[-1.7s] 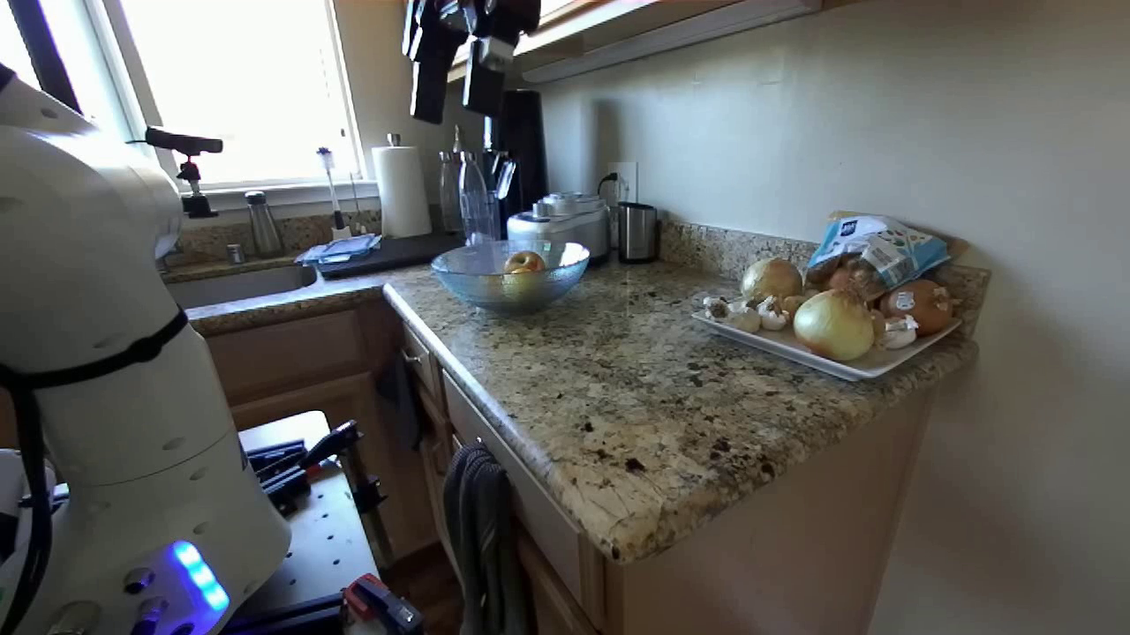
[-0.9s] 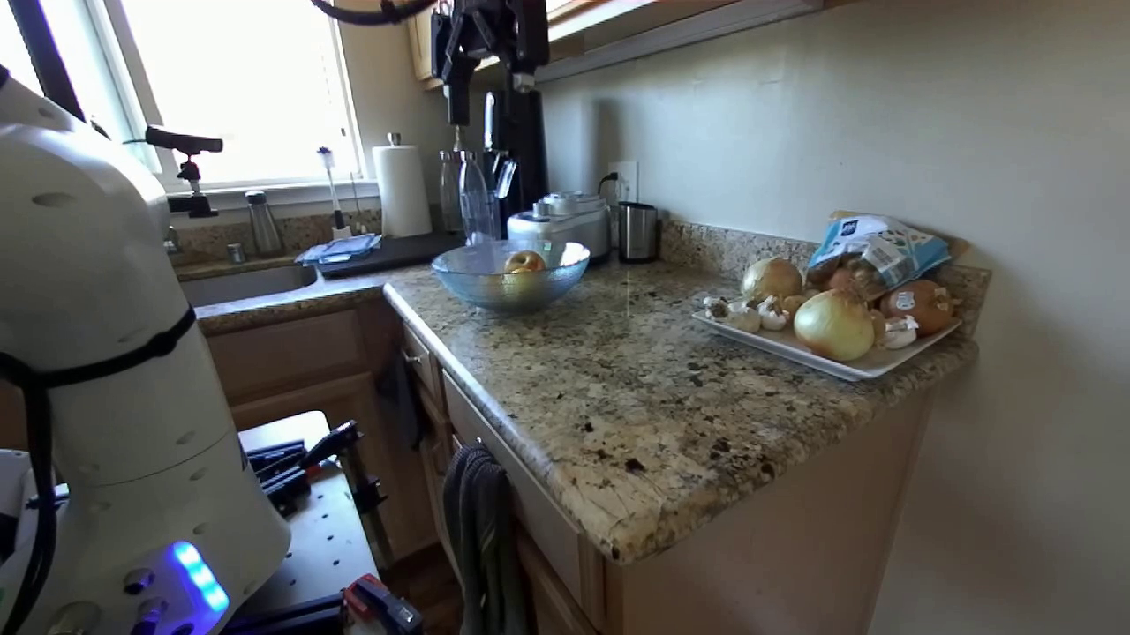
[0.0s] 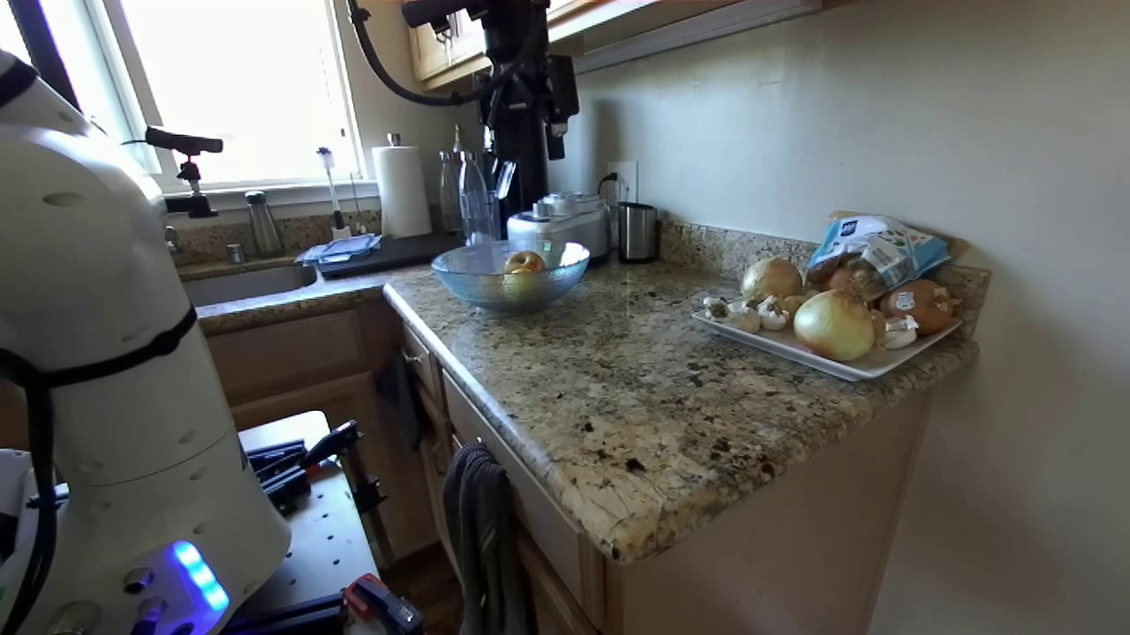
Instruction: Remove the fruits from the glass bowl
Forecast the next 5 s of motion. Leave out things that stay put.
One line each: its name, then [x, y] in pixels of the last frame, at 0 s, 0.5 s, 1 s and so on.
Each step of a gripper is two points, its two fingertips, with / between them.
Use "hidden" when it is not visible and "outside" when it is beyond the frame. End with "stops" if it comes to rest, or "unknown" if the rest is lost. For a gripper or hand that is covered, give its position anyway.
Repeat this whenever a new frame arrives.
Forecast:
yellow lemon: [516, 288] [516, 288] [516, 288] [516, 288] [516, 288] [516, 288] [516, 288] [516, 288] [516, 288] [512, 269] [512, 220]
gripper: [557, 158]/[510, 161] [540, 187]/[511, 183] [522, 212]/[509, 203] [520, 217]/[508, 207] [509, 239]/[506, 224] [510, 254]/[515, 237] [516, 279]/[530, 263] [516, 289]/[532, 275] [522, 291]/[532, 282] [515, 281]/[525, 273] [508, 215]/[517, 208]

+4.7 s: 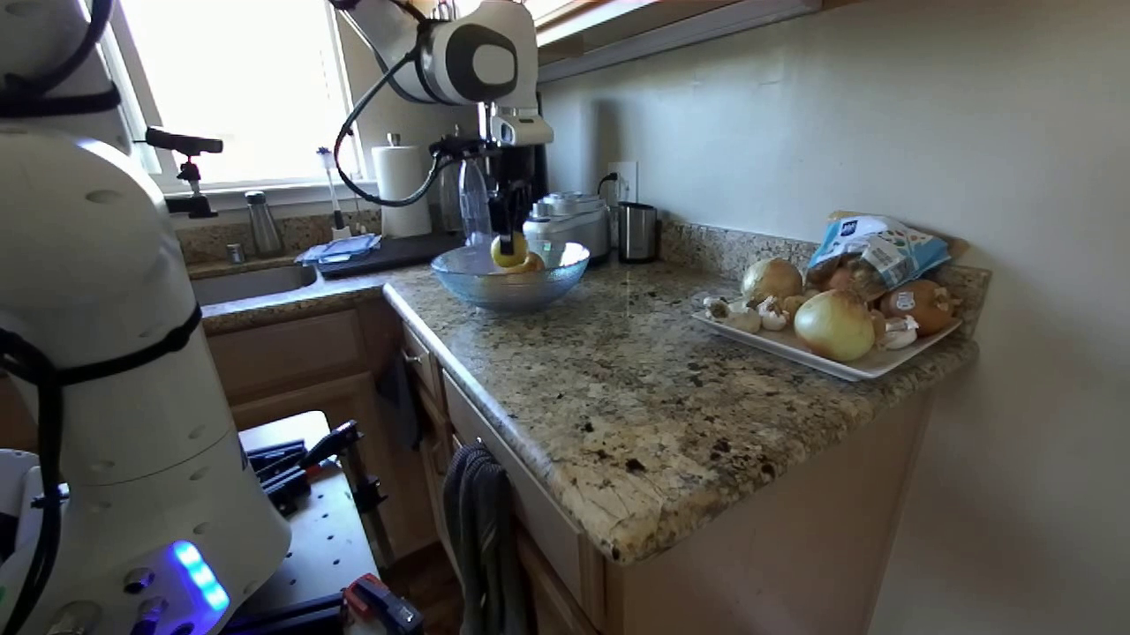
yellow lemon: [508, 250] [515, 194] [546, 215] [572, 283] [591, 330] [611, 330] stops
gripper: [510, 253]/[518, 244] [515, 195]/[524, 188] [546, 213]/[559, 206] [568, 287]/[584, 276] [588, 334]/[603, 321] [563, 311]/[584, 292] [539, 246]/[556, 229] [505, 227]/[504, 212] [501, 257]/[482, 246] [508, 287]/[475, 281] [508, 290]/[471, 284]

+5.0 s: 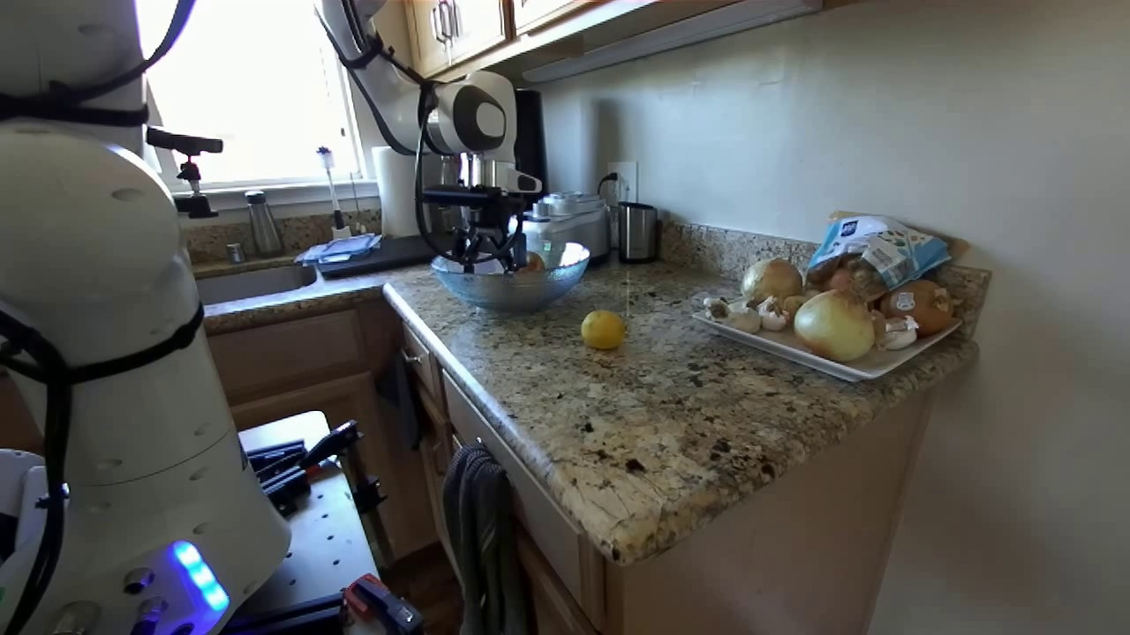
orange-yellow lemon: [487, 286] [487, 286] [487, 286] [488, 263] [524, 208] [534, 247] [543, 286] [551, 320] [548, 330] stops
gripper: [508, 290]/[471, 284] [503, 292]/[474, 286] [498, 289]/[477, 284] [500, 262]/[481, 258] [536, 208]/[517, 206] [589, 204]/[572, 206] [576, 273]/[566, 271] [553, 323]/[547, 317] [553, 330]/[549, 322] [564, 298]/[555, 287] [550, 236]/[537, 228]

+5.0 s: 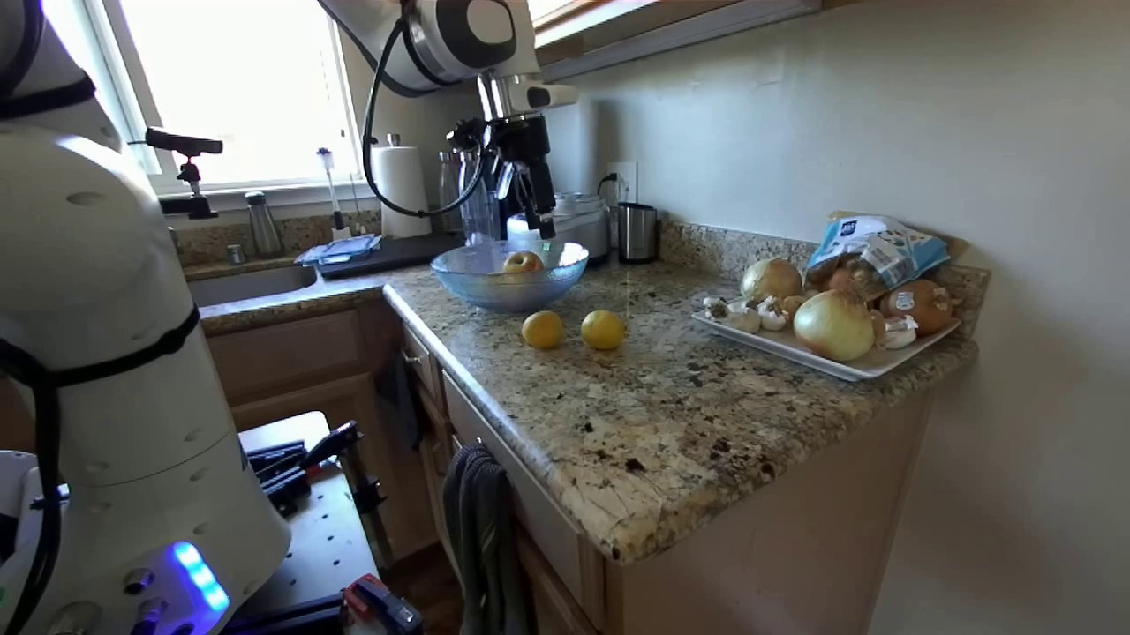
yellow lemon: [524, 289] [524, 289] [524, 289] [524, 289] [524, 289] [524, 289] [524, 289] [524, 289] [524, 289] [523, 275] [521, 257]
gripper: [550, 236]/[537, 228] [526, 230]/[500, 225] [514, 249]/[481, 243] [511, 265]/[472, 260] [537, 272]/[491, 273] [549, 280]/[503, 281] [549, 286]/[503, 287] [539, 290]/[495, 289] [531, 294]/[502, 292] [529, 291]/[500, 290] [535, 260]/[505, 261]

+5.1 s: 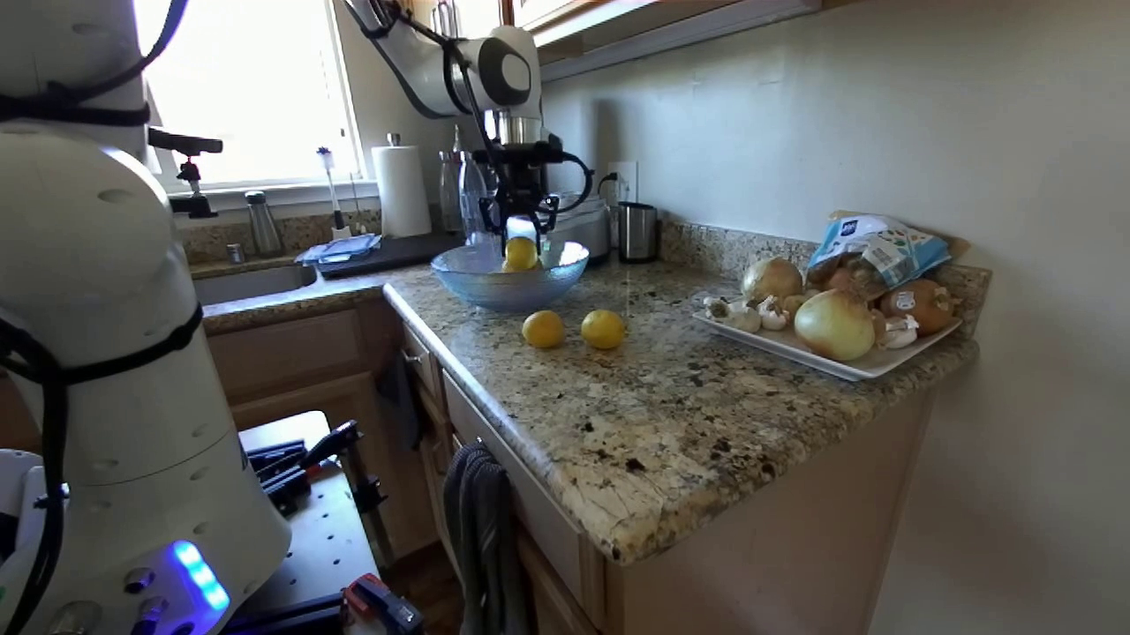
yellow lemon: [521, 254] [551, 214] [584, 222] [597, 253] [604, 284] [610, 309] stops
gripper: [538, 254]/[508, 255] [569, 214]/[538, 217] [605, 222]/[576, 225] [614, 255]/[590, 252] [619, 290]/[603, 282] [623, 303]/[602, 292] [626, 258]/[600, 251] [604, 212]/[577, 208] [545, 226]/[521, 218] [504, 243]/[478, 234] [499, 272]/[473, 262]

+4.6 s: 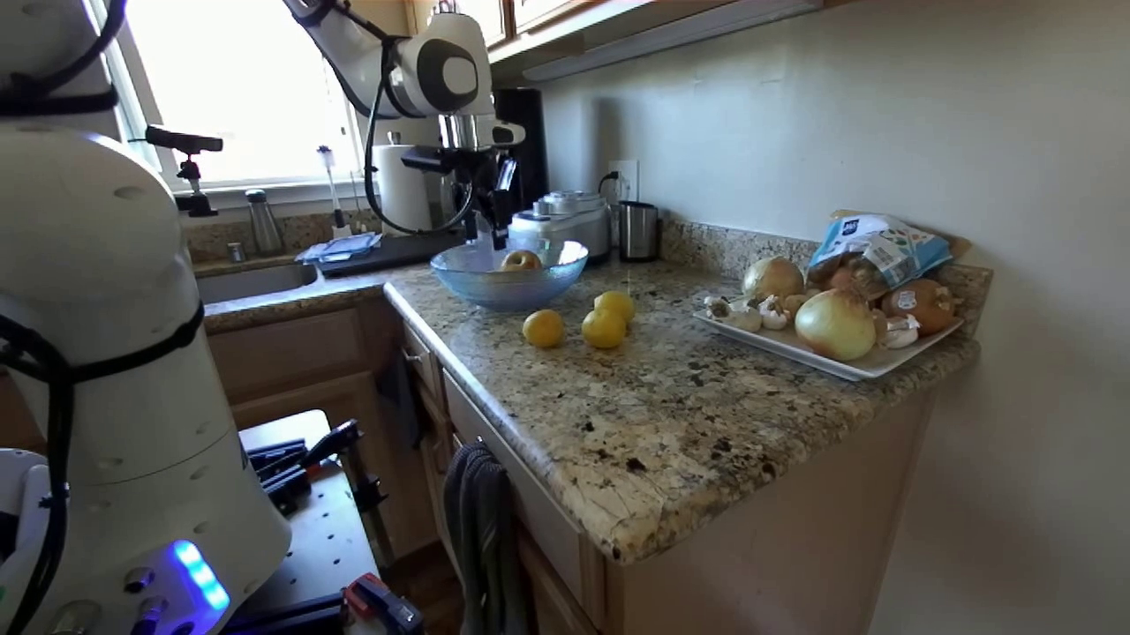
yellow lemon: [494, 286] [494, 286] [494, 286] [492, 283] [491, 273] [508, 249] [544, 211] [587, 211] [597, 252] [608, 279] [618, 287]
gripper: [500, 249]/[474, 240] [501, 276]/[475, 265] [508, 293]/[484, 280] [508, 291]/[492, 282] [505, 283]/[490, 275] [518, 254]/[505, 248] [562, 212]/[549, 208] [605, 211]/[596, 209] [609, 259]/[605, 252] [620, 289]/[618, 276] [639, 292]/[637, 278]

